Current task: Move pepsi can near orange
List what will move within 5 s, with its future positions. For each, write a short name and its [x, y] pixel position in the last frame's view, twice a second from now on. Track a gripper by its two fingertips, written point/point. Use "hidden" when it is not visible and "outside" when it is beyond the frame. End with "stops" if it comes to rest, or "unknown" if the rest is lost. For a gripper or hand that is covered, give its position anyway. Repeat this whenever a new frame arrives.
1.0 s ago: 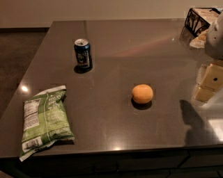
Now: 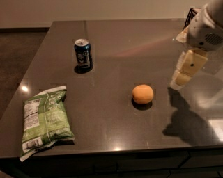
robot gripper: [175, 87]/[177, 39] [157, 74]/[165, 34] [141, 65]/[153, 30] [128, 63]/[142, 30] [114, 61]/[131, 30] [102, 61]/[118, 32] [93, 62]/[109, 34] [85, 63]/[101, 35] [79, 63]/[94, 35] [75, 61]/[89, 38] [76, 57]/[82, 44]

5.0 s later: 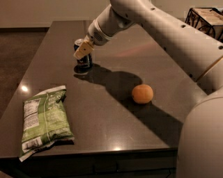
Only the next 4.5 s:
blue Pepsi can: [83, 54] [87, 52] [95, 50] [108, 50] [120, 55] [127, 61] [131, 67] [133, 69] [134, 70] [135, 71]
robot gripper: [76, 57]/[82, 44] [80, 54]/[86, 43] [89, 50]/[94, 40] [102, 50]/[106, 39] [114, 55]/[118, 43] [120, 63]/[125, 50] [125, 69]/[129, 56] [127, 72]/[131, 59] [127, 73]/[132, 60] [124, 82]/[143, 47]

